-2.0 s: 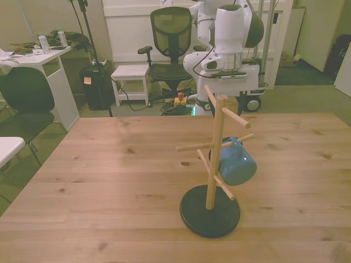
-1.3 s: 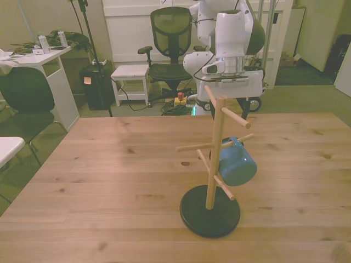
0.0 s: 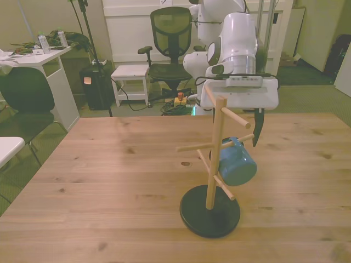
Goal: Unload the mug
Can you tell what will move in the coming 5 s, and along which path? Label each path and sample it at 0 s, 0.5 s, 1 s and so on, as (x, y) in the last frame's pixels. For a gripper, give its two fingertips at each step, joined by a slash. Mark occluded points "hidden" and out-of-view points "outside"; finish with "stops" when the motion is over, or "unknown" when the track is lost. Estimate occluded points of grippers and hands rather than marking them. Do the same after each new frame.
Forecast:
blue mug: (234, 161) (234, 161) (234, 161) (234, 161) (234, 161) (234, 161) (234, 160) (235, 161) (237, 162) (241, 162) (242, 160)
gripper: (224, 143)/(255, 144) (227, 146)/(259, 147) (228, 146)/(259, 147) (232, 148)/(263, 148) (234, 154)/(268, 153) (236, 165)/(271, 165) (239, 170)/(274, 168) (241, 171)/(275, 169) (253, 170)/(269, 169) (259, 170)/(262, 170) (260, 168)/(260, 168)

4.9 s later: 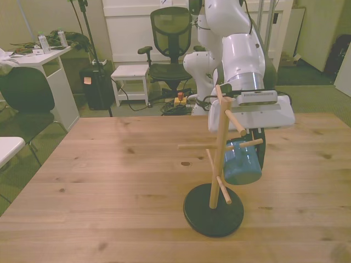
blue mug: (241, 161) (244, 155) (250, 150) (260, 146) (275, 136) (270, 131) (251, 133) (244, 142) (242, 150) (235, 150) (236, 152)
gripper: (260, 169)/(260, 169) (263, 161)/(263, 161) (271, 155)/(271, 155) (279, 152)/(279, 152) (293, 141)/(293, 141) (287, 135)/(287, 135) (262, 134)/(262, 134) (257, 146)/(257, 146) (254, 152)/(254, 152) (248, 152)/(248, 152) (249, 156)/(250, 156)

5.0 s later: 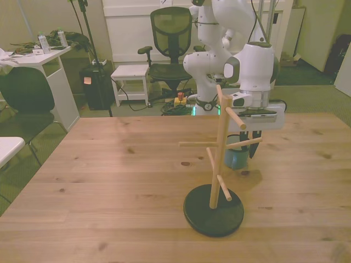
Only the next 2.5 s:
gripper: (249, 156)/(250, 156) (245, 156)/(254, 156) (239, 157)/(261, 155) (240, 155)/(264, 153) (242, 141)/(266, 139) (237, 123)/(261, 120)

